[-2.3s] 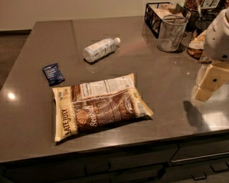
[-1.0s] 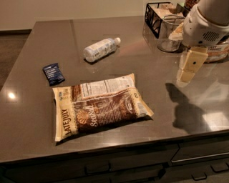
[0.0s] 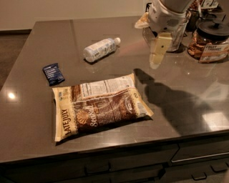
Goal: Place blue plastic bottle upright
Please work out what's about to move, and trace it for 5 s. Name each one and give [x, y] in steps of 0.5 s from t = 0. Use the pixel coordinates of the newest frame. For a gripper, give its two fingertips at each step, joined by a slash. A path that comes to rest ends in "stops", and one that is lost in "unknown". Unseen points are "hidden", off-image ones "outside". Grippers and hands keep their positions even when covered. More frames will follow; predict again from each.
robot gripper: [153, 68]/[135, 27] [148, 67]/[128, 26] [142, 65]/[120, 25] [138, 63]/[114, 24] [137, 59]/[113, 22] [135, 56]/[110, 23] [129, 56]/[105, 25] [121, 58]/[98, 29] [116, 59]/[93, 32] [113, 61]/[91, 35] [109, 62]/[91, 40]

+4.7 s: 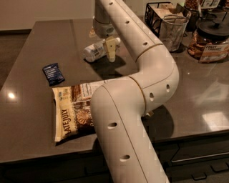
clear plastic bottle with blue label: [101, 50] [101, 49] [99, 48] [95, 43] [91, 35] [90, 30] [91, 28] [89, 32] [87, 35] stops
robot gripper: [112, 62]/[90, 36] [108, 60]/[92, 41] [104, 56]/[93, 43] [102, 49]/[89, 37] [100, 40]/[85, 29] [100, 34]/[84, 25] [100, 34]/[83, 26] [97, 38]/[80, 28] [95, 41]/[77, 30] [95, 43]/[78, 31] [94, 45]/[78, 32]

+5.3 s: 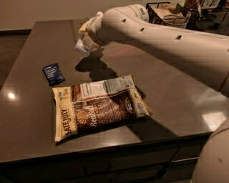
clear plastic bottle with blue label: [88, 36] [91, 36] [93, 35] [93, 33] [91, 30] [89, 26] [92, 23] [97, 21] [101, 21] [102, 23] [103, 25]
robot gripper: [93, 47]/[79, 33] [96, 43]/[81, 33] [98, 41]/[84, 33] [98, 38]/[84, 31] [96, 35]/[81, 29] [95, 29]/[80, 25] [97, 24]/[82, 21] [102, 22]/[87, 20] [107, 22]/[92, 21] [108, 24]/[93, 24] [109, 26]/[94, 27]

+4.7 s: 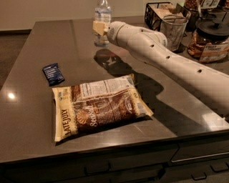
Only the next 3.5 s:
clear plastic bottle with blue label: [103, 24] [103, 25] [105, 27] [106, 30] [106, 32] [106, 33] [107, 34] [107, 36]
robot gripper: [108, 24]/[93, 25] [109, 27]/[94, 29] [111, 29]/[96, 31] [112, 31]/[97, 34] [113, 33]/[97, 36] [113, 34]/[98, 36] [113, 34]/[98, 38] [121, 34]/[90, 42]

